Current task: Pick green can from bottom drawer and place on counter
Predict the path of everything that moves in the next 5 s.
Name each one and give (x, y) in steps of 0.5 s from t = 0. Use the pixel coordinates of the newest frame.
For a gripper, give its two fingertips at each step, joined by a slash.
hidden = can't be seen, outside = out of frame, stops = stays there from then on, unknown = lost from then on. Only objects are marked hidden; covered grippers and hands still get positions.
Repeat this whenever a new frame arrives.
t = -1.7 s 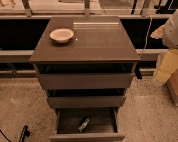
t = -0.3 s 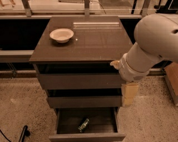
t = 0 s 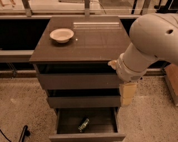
robot gripper with yellow fingers: (108, 64)/(124, 106) (84, 80)/(106, 118) (74, 84)/(98, 121) (71, 86)/(93, 120) (63, 96)/(85, 121) (62, 98)/(83, 121) (60, 103)/(81, 123) (59, 112)/(84, 125) (61, 115)/(87, 123) (63, 115)/(87, 124) (65, 118)/(88, 126)

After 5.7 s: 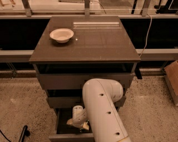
green can: (84, 125) (84, 125) (84, 125) (83, 124) (83, 121) (81, 119) (81, 119) (85, 120) (89, 117) (97, 109) (106, 100)
robot gripper with yellow fingers: (67, 124)/(88, 130) (68, 124)/(89, 130) (71, 125)/(87, 129) (76, 123)/(86, 127) (76, 121)/(85, 125) (75, 118)/(83, 122) (75, 119)/(81, 122) (78, 121)/(82, 123) (83, 118)/(87, 121) (90, 111)/(94, 114) (98, 101)/(103, 105)

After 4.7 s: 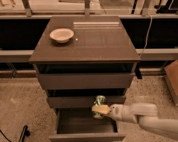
green can: (100, 107) (109, 97) (115, 84) (120, 75) (120, 74) (123, 64) (126, 54) (128, 40) (129, 29) (129, 24) (128, 24)
robot gripper with yellow fingers: (92, 108)/(97, 111) (101, 98)/(106, 101) (106, 85)/(112, 89) (112, 75)/(118, 80) (112, 74)/(118, 79) (115, 64)/(121, 70) (117, 54)/(123, 60) (120, 40)/(126, 48) (121, 27)/(128, 38) (121, 22)/(128, 34) (120, 21)/(127, 34)

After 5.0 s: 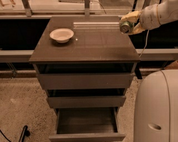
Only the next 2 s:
green can: (128, 24) (123, 29) (118, 35) (116, 38) (116, 38)
robot gripper with yellow fingers: (120, 21)/(127, 34) (114, 28)/(123, 39) (110, 34)/(120, 43) (108, 37)/(118, 46) (108, 38)/(117, 46)

